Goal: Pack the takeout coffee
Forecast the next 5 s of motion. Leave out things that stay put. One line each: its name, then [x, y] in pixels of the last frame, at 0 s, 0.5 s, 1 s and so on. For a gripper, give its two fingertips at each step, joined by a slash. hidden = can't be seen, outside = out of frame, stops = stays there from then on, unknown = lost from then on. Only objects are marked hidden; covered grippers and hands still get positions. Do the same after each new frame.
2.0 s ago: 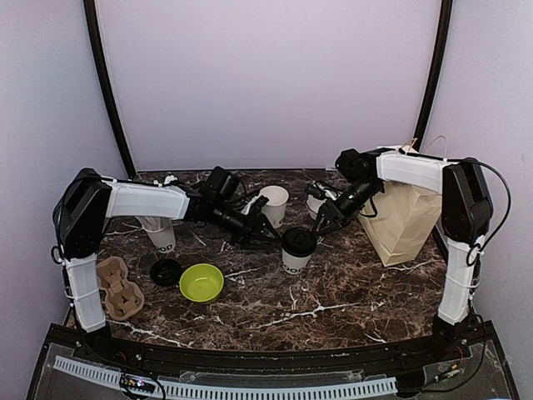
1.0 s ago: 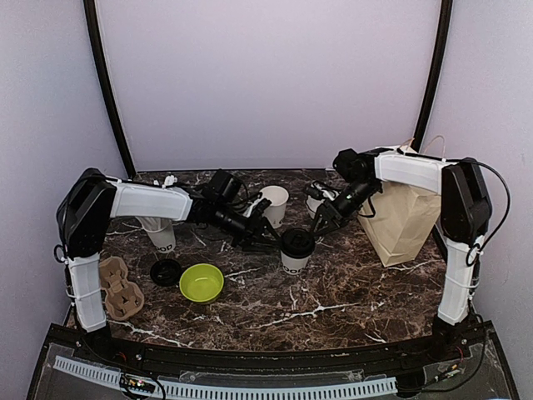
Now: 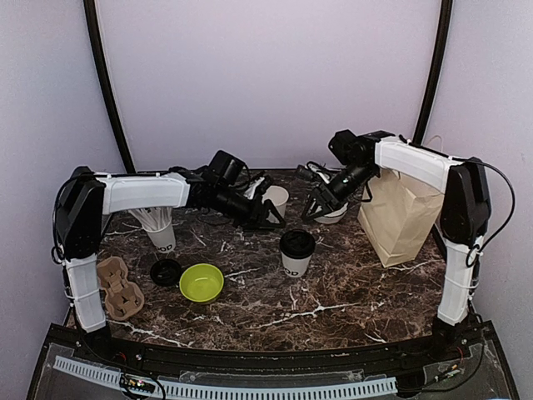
white coffee cup with black lid: [297, 253] [297, 253] [296, 253] [296, 252] [280, 239] [263, 236] stops
robot's left gripper: [274, 230]/[285, 226] [252, 181]/[272, 189] [220, 159]/[248, 172] [218, 165]/[246, 178] [209, 163]/[237, 175] [196, 158]/[224, 173] [218, 174]/[239, 191] [248, 208]/[265, 227] [256, 214]/[271, 231] stops
robot's right gripper: [303, 219]/[312, 217] [309, 226]/[313, 208] [299, 252]/[299, 225] [297, 250]/[297, 228] [280, 235]/[283, 215] [263, 234]/[269, 212] [281, 210]/[286, 185] [317, 187]/[324, 165] stops

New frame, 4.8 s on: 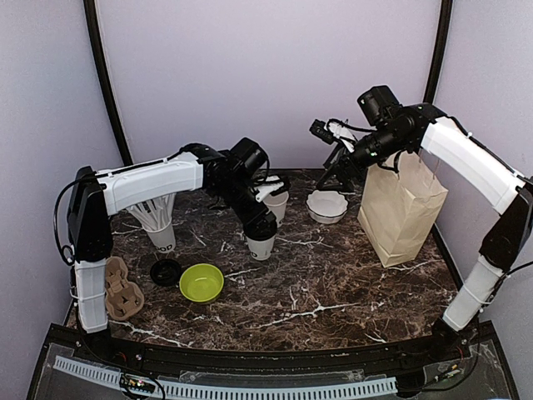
white coffee cup with black lid: [261, 237] [261, 237] [261, 237] [252, 232] [227, 206] [226, 198] stops
white paper cup: [273, 207] [273, 207] [273, 207] [273, 207] [273, 207] [273, 207] [273, 207] [275, 207] [279, 212] [288, 245] [291, 254]
robot's left gripper: [256, 212]/[272, 233] [255, 211]/[272, 232] [254, 217]/[270, 236] [249, 213]/[263, 231] [212, 182]/[229, 194] [219, 179]/[236, 190] [216, 175]/[238, 188] [199, 149]/[225, 161] [184, 176]/[204, 189] [164, 249]/[184, 259] [152, 271]/[173, 278]
robot's right gripper: [319, 187]/[326, 167] [318, 188]/[326, 168] [318, 189]/[326, 169] [318, 189]/[326, 169] [318, 190]/[326, 171] [303, 204]/[311, 186] [281, 199]/[289, 184] [269, 216]/[276, 202] [274, 215]/[275, 215] [286, 247]/[286, 246] [289, 262]/[288, 249]

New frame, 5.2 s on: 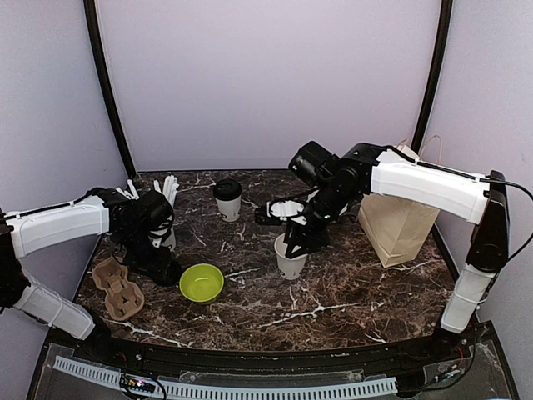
black plastic lid: [166, 272] [166, 272] [166, 272] [165, 272] [163, 273] [163, 273] [163, 274] [163, 275] [180, 244] [244, 169] [267, 142]
robot's left gripper: [151, 275]/[168, 278] [167, 270]/[181, 272] [170, 274]/[182, 276] [173, 277]/[179, 278] [172, 250]/[177, 251] [164, 270]/[175, 273] [167, 279]/[177, 281] [174, 282]/[178, 283] [192, 245]/[195, 245] [252, 164]/[253, 164] [272, 139]/[272, 139]
robot's right gripper: [288, 257]/[287, 243] [289, 258]/[288, 244] [289, 257]/[287, 243] [288, 256]/[287, 242] [286, 253]/[285, 239] [286, 253]/[286, 239] [287, 253]/[286, 239] [288, 254]/[287, 239] [292, 245]/[292, 232] [290, 154]/[294, 145] [277, 131]/[275, 139]

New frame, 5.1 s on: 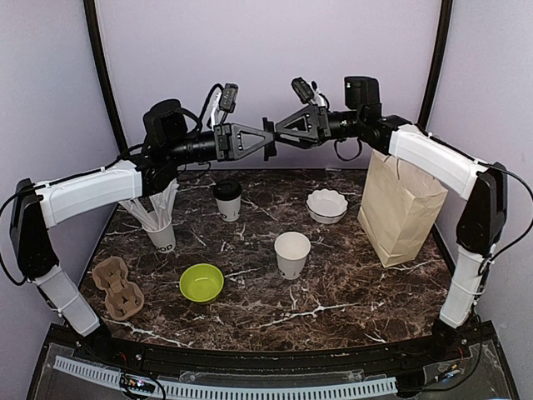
black plastic lid: [269, 138] [269, 139] [269, 142] [272, 149] [289, 174] [300, 213] [296, 236] [296, 235] [299, 238] [298, 239] [297, 242]
robot's left gripper: [272, 139]/[272, 138] [272, 139]/[272, 139] [274, 142]/[274, 142] [271, 151]/[273, 151] [221, 162]/[241, 171] [210, 172]/[233, 181] [210, 173]/[234, 182] stops
robot's right gripper: [277, 129]/[275, 138] [276, 131]/[272, 142] [273, 135]/[269, 146] [273, 140]/[270, 150] [287, 171]/[293, 167] [298, 219]/[300, 205] [297, 242]/[297, 226] [295, 241]/[295, 224] [299, 244]/[299, 226] [298, 246]/[298, 227] [298, 249]/[297, 230]

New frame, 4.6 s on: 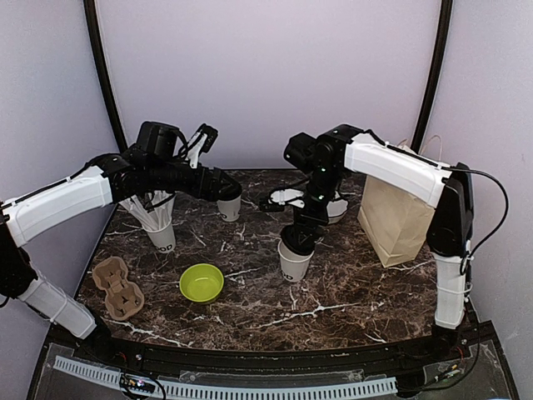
robot's left gripper: [212, 176]/[235, 185] [213, 177]/[236, 185] [213, 180]/[236, 188] [214, 190]/[237, 195] [242, 229]/[259, 227] [255, 243]/[269, 238] [265, 246]/[278, 241] [270, 249]/[281, 245] stops
robot's right gripper: [298, 247]/[297, 228] [297, 250]/[297, 231] [297, 253]/[296, 232] [294, 255]/[293, 227] [313, 211]/[321, 198] [312, 233]/[319, 228] [313, 240]/[319, 237] stops

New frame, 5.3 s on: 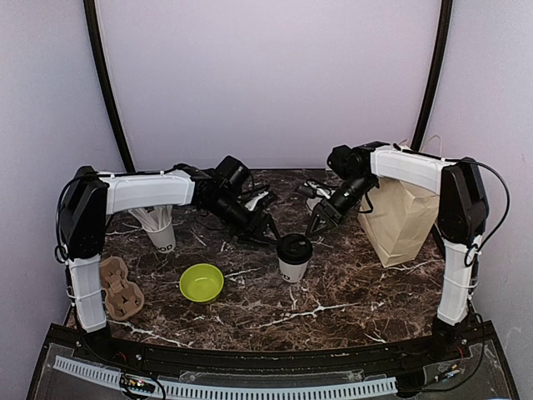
robot's left gripper: [268, 246]/[280, 244] [259, 225]/[272, 223] [253, 231]/[266, 230] [252, 232]/[265, 229] [261, 230]/[272, 225] [265, 237]/[274, 233] [266, 242]/[274, 239] [265, 243]/[272, 241] [260, 236]/[271, 234] [250, 173]/[269, 176] [212, 147]/[240, 156]
robot's right gripper: [308, 236]/[314, 233] [320, 249]/[325, 245] [310, 245]/[315, 240] [311, 240]/[319, 234] [312, 245]/[319, 240] [310, 246]/[317, 242] [307, 246]/[314, 244] [307, 247]/[317, 244] [304, 235]/[312, 229] [309, 192]/[321, 176] [300, 226]/[304, 200]

